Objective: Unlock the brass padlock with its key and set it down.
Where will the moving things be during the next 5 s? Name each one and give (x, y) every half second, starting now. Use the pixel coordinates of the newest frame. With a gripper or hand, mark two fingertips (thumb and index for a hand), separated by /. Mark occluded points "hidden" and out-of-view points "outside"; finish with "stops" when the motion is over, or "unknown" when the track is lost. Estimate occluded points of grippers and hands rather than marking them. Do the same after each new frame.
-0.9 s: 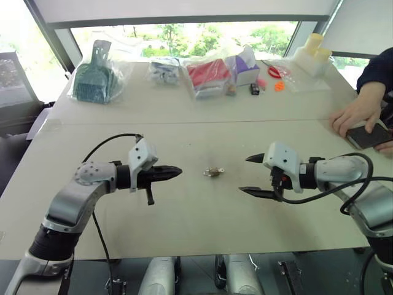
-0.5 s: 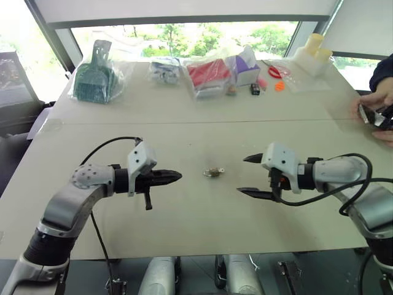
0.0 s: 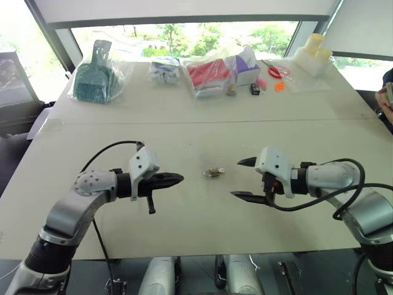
brass padlock: (212, 173) (213, 173) (214, 171) (215, 169) (215, 169) (214, 168) (210, 167) (204, 174) (202, 169) stops
small silver key: (221, 170) (222, 171) (223, 168) (223, 165) (223, 165) (223, 165) (219, 164) (215, 172) (214, 167) stops
left gripper: (184, 177)/(184, 179) (201, 164)/(209, 186) (212, 165)/(217, 176) (222, 167)/(222, 169) (210, 160)/(214, 175) (216, 160)/(225, 179) (212, 162)/(218, 170) (209, 169)/(212, 177) (207, 163)/(209, 174) stops
right gripper: (236, 163)/(230, 192) (239, 164)/(232, 194) (244, 164)/(234, 193) (247, 165)/(235, 193) (235, 159)/(225, 189) (236, 159)/(227, 188) (236, 158)/(227, 187) (231, 152)/(224, 182) (219, 144)/(216, 174) (215, 148)/(213, 174) (211, 151)/(210, 173)
hand on the left: (387, 90)/(388, 106) (384, 114)/(385, 122) outside outside outside outside outside outside outside outside outside

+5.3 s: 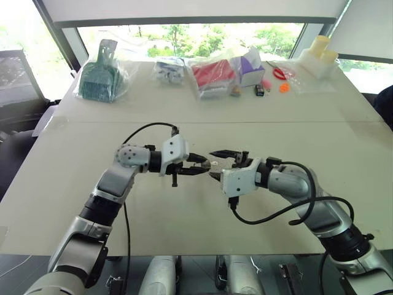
brass padlock: (203, 165) (202, 165) (201, 165) (202, 166) (203, 168) (203, 168) (202, 164) (201, 161) (200, 159) stops
left gripper: (208, 160)/(209, 170) (207, 159)/(209, 169) (206, 159)/(208, 169) (207, 161)/(209, 171) (208, 162)/(210, 173) (208, 162)/(209, 173) (206, 159)/(207, 169) (204, 153)/(206, 171) (202, 151)/(205, 174) (199, 156)/(200, 168) (196, 159)/(196, 161)
right gripper: (209, 153)/(209, 173) (210, 159)/(210, 167) (209, 162)/(209, 165) (210, 157)/(210, 167) (211, 151)/(212, 169) (207, 147)/(210, 171) (201, 152)/(203, 169) (199, 158)/(201, 163) (198, 156)/(200, 161) stops

